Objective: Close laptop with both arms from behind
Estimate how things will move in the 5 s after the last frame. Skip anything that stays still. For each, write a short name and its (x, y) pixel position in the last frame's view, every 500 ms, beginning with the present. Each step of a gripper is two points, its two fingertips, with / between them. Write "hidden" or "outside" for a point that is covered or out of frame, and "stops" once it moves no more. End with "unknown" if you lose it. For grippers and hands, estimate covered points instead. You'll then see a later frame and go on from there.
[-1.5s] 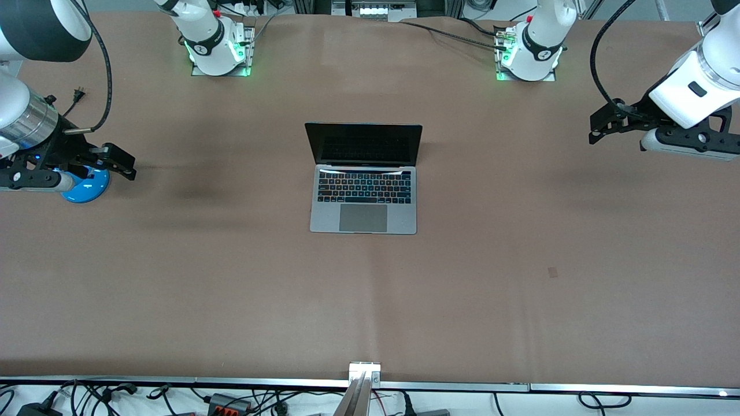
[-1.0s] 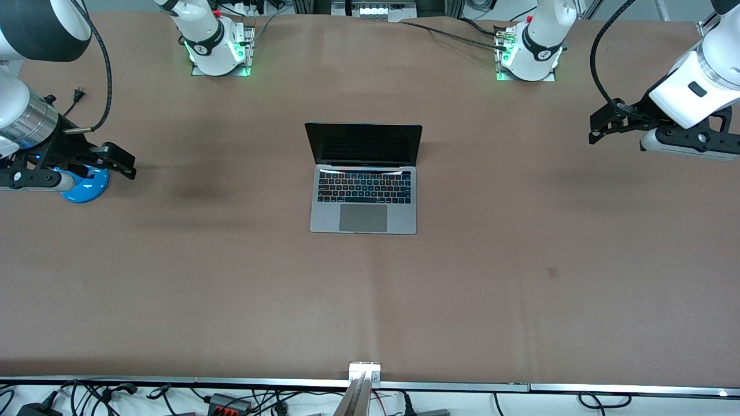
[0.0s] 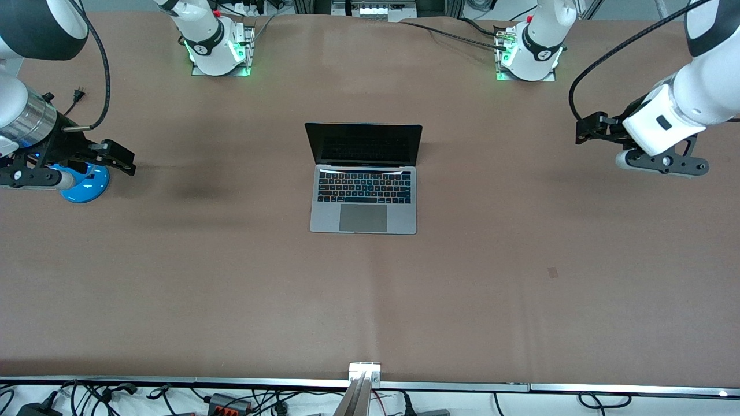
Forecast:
robot's left gripper: (578, 139)/(622, 144) (578, 136)/(606, 140) (577, 134)/(577, 134) (565, 129)/(566, 129) (511, 109)/(512, 109) (453, 93)/(453, 93) (429, 87)/(430, 87) (404, 105)/(405, 105) (400, 116)/(400, 116) (396, 129)/(396, 129) (399, 148)/(399, 148)
robot's right gripper: (88, 170)/(132, 172) (107, 172)/(126, 172) (134, 162)/(135, 161) (180, 151)/(180, 151) (228, 137)/(229, 137) (282, 121)/(282, 121) (303, 103)/(303, 103) (316, 107)/(317, 107) (320, 124)/(320, 124) (323, 130)/(324, 130) (327, 151)/(327, 151)

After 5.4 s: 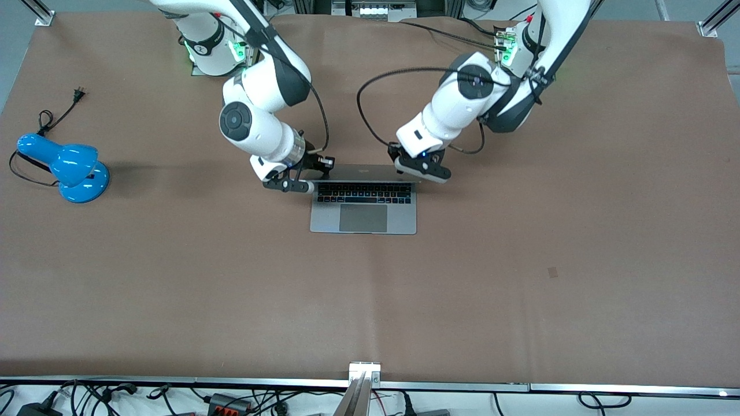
robot's left gripper: (400, 168)/(400, 168) (399, 192)/(399, 192) (397, 207)/(398, 207) (398, 212)/(398, 212) (398, 213)/(398, 213) (411, 200)/(411, 200) (465, 182)/(466, 182) (507, 166)/(522, 166) (535, 167)/(581, 167) (561, 171)/(608, 170) (581, 155)/(627, 156)
robot's right gripper: (326, 169)/(326, 169) (326, 183)/(326, 183) (328, 196)/(328, 196) (329, 202)/(329, 202) (325, 212)/(325, 212) (283, 206)/(283, 206) (202, 193)/(202, 193) (140, 180)/(141, 180) (110, 181)/(140, 179) (63, 179)/(110, 178) (59, 172)/(106, 171)

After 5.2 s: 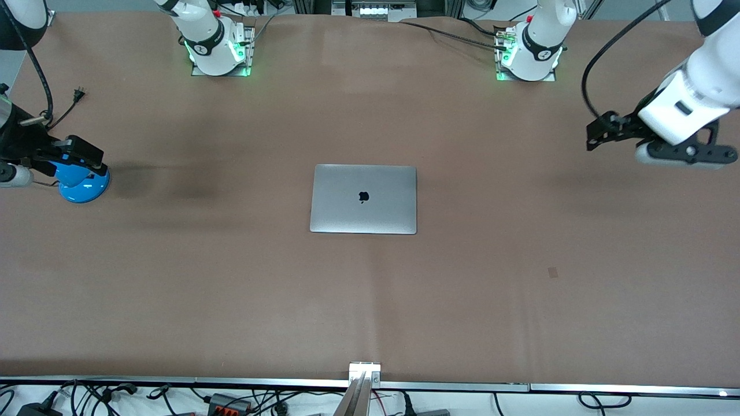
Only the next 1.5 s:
robot's left gripper: (588, 147)/(634, 149) (600, 135)/(647, 139) stops

